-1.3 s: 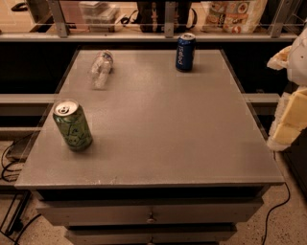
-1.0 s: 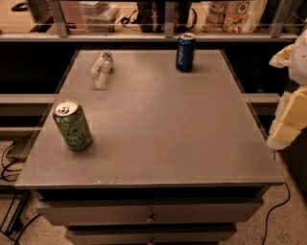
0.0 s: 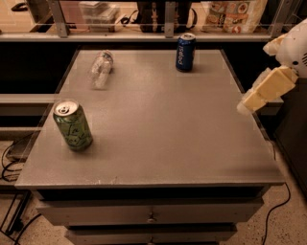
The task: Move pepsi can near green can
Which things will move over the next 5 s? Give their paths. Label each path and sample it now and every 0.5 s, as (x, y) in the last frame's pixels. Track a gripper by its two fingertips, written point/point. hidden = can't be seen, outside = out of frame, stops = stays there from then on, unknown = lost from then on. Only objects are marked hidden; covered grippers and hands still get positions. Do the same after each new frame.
blue pepsi can: (186, 53) (186, 53) (186, 53) (186, 53) (186, 53) (186, 53) (186, 53) (186, 53) (183, 53) (180, 53) (177, 54)
robot gripper: (242, 109)/(265, 49) (237, 98)/(265, 44) (229, 95)/(258, 46) (204, 89)/(230, 49) (184, 83)/(210, 53) (174, 75)/(199, 48) (169, 65)/(194, 41) (173, 56)/(192, 38) (173, 52)/(188, 38) (171, 50)/(181, 39) (169, 47)/(175, 39)

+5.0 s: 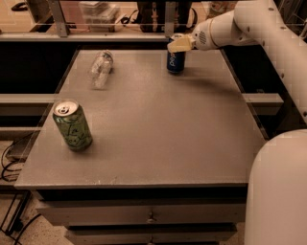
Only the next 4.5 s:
blue pepsi can: (177, 54) (172, 46) (163, 51) (152, 61) (141, 72) (129, 83) (118, 97) (111, 106) (108, 111) (108, 113)
robot gripper: (169, 47)/(175, 39) (166, 43)/(172, 31) (160, 49)/(166, 33) (149, 60)/(155, 43) (138, 70)/(144, 52) (126, 82)/(132, 62) (115, 96)/(121, 74) (108, 105)/(114, 83) (106, 114)/(111, 84) (106, 120)/(110, 83)

